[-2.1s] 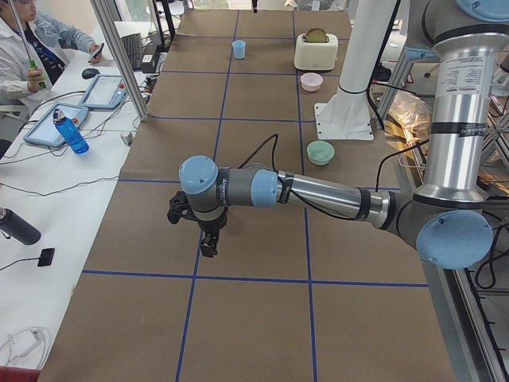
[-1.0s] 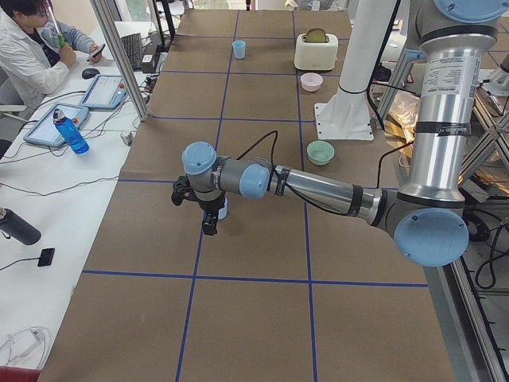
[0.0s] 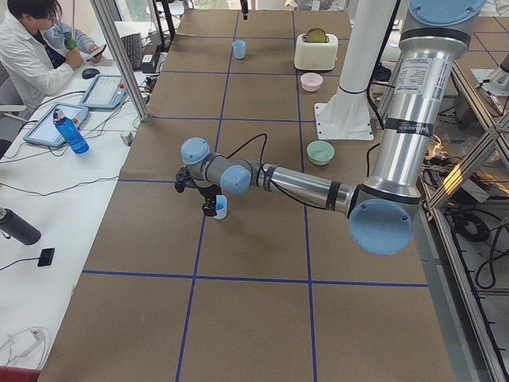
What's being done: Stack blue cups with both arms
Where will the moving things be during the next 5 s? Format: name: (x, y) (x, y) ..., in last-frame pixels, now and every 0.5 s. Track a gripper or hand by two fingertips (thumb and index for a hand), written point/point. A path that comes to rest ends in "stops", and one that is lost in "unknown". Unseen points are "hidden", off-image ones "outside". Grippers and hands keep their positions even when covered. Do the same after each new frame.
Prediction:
light blue cup: (220, 207) (220, 207) (220, 204) (220, 202) (222, 173) (226, 142) (232, 125) (238, 111) (242, 106) (244, 108) (246, 109)
robot's left gripper: (214, 215)/(219, 196) (216, 217)/(220, 200) (216, 217)/(219, 203) (217, 210)/(217, 208) (210, 184)/(210, 183) (223, 147)/(223, 146) (237, 123)/(237, 123) (241, 110)/(241, 110) (244, 110)/(244, 110) (245, 112)/(245, 111) (247, 113)/(247, 113)
robot's right gripper: (244, 19)/(242, 13) (244, 20)/(242, 13) (244, 20)/(242, 13) (244, 20)/(242, 13) (245, 22)/(243, 15) (247, 26)/(244, 20) (243, 30)/(240, 24) (239, 32)/(236, 26) (236, 36)/(234, 30) (236, 39)/(234, 33) (238, 41)/(235, 35)

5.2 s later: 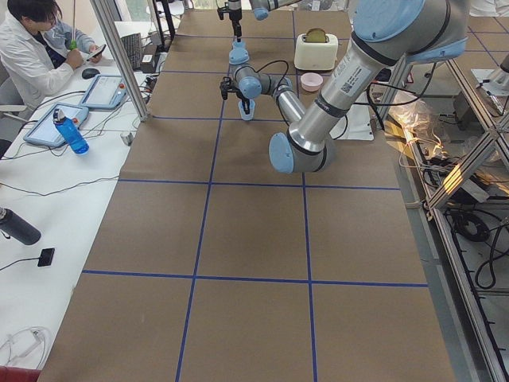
light blue cup: (239, 49) (239, 49) (239, 49) (239, 49) (239, 49) (238, 49) (236, 50) (231, 53) (235, 61) (242, 73) (249, 84)
robot's left gripper: (247, 114)/(247, 113) (248, 115)/(247, 113) (246, 117)/(246, 105) (241, 114)/(240, 99) (236, 120)/(236, 105) (230, 126)/(231, 109) (219, 134)/(221, 117) (205, 152)/(211, 133) (198, 178)/(207, 159) (193, 201)/(205, 182) (193, 212)/(205, 192)
robot's right gripper: (238, 42)/(235, 36) (239, 44)/(236, 38) (239, 45)/(236, 40) (239, 47)/(237, 42) (239, 46)/(237, 44) (238, 45)/(238, 45) (233, 44)/(233, 44) (229, 47)/(229, 46) (232, 56)/(232, 56) (238, 68)/(238, 68) (249, 79)/(249, 79)

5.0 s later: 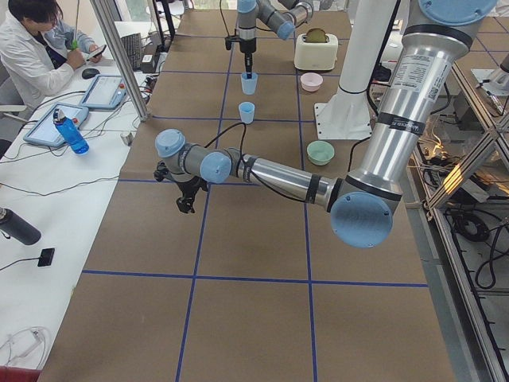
light blue cup: (249, 84) (252, 90) (250, 93) (248, 95) (245, 97) (244, 99) (243, 99) (244, 100) (245, 105) (247, 109) (247, 110)
robot's right gripper: (248, 78)/(248, 78) (253, 85)/(253, 85) (251, 89)/(251, 89) (247, 92)/(247, 92) (244, 92)/(244, 92) (242, 93)/(242, 93) (243, 93)/(243, 93) (243, 93)/(243, 93) (243, 94)/(243, 93) (244, 96)/(243, 88) (236, 81)/(235, 72)

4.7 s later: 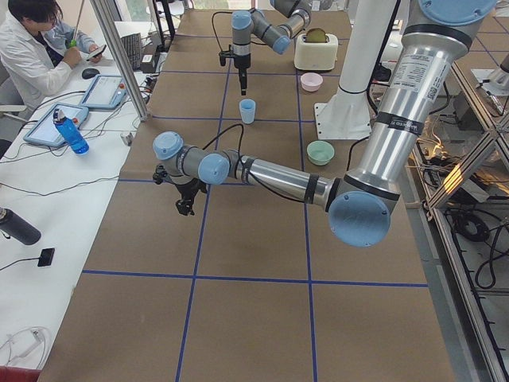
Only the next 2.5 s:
human hand on the left: (73, 47)/(78, 50) (73, 47)/(78, 50) (71, 44)/(76, 47) (63, 36)/(69, 38) (58, 29)/(64, 30) (58, 24)/(64, 26)
robot's left gripper: (192, 214)/(204, 194) (186, 212)/(198, 191) (185, 222)/(197, 201) (188, 245)/(199, 220) (200, 260)/(208, 233) (208, 267)/(216, 239)
robot's right gripper: (243, 95)/(242, 87) (230, 71)/(230, 63) (217, 46)/(219, 37) (226, 24)/(229, 16) (242, 12)/(245, 4) (249, 4)/outside

